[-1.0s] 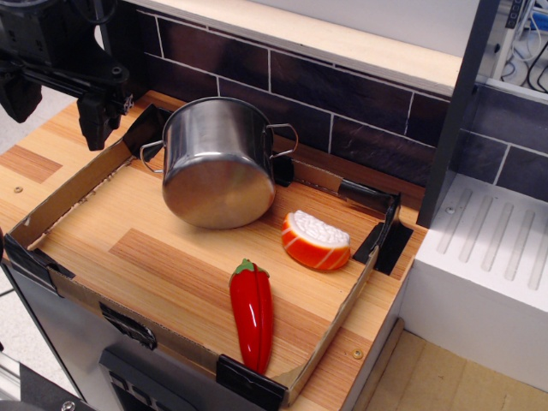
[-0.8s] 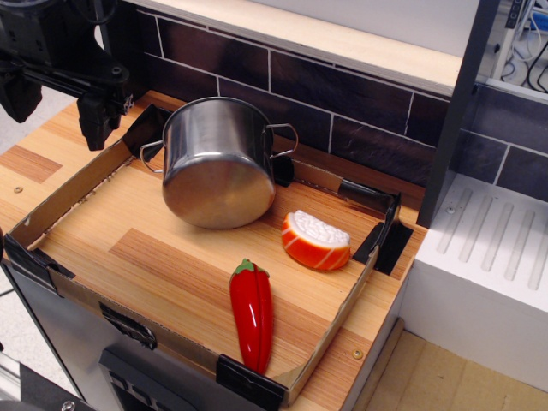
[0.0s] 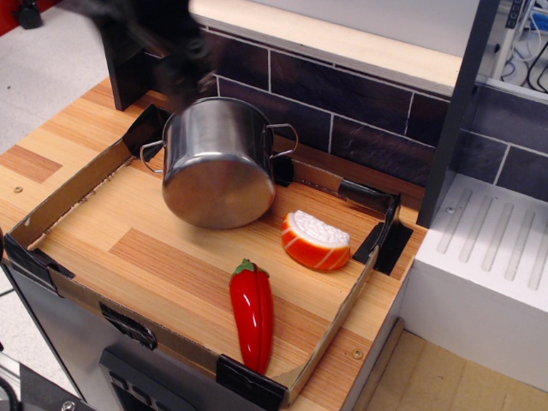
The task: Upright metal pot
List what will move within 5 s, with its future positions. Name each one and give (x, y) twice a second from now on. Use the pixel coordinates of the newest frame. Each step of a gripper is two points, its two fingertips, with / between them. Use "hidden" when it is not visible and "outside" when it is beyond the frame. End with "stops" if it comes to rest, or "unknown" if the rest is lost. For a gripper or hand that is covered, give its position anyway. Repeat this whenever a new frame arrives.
metal pot: (219, 163) (219, 163) (219, 163) (219, 163) (219, 163) (217, 164) (212, 165) (193, 167) (154, 158) (160, 165) (166, 178)
black robot gripper: (128, 70)/(181, 110) (224, 74)/(266, 124) (262, 95)/(295, 146) (271, 116)/(301, 165) (283, 122)/(309, 168) (283, 135)/(305, 171) (279, 154)/(293, 174) (253, 148)/(273, 172) (211, 137)/(231, 163) (212, 151)/(230, 173) (214, 161)/(235, 187)

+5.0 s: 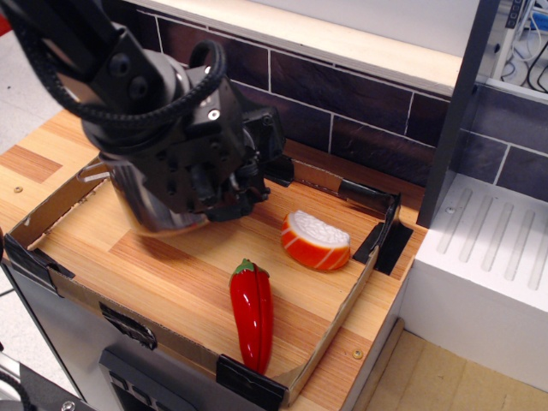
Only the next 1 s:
black robot gripper: (214, 161)/(235, 187) (195, 133)/(242, 175) (204, 89)/(253, 130)

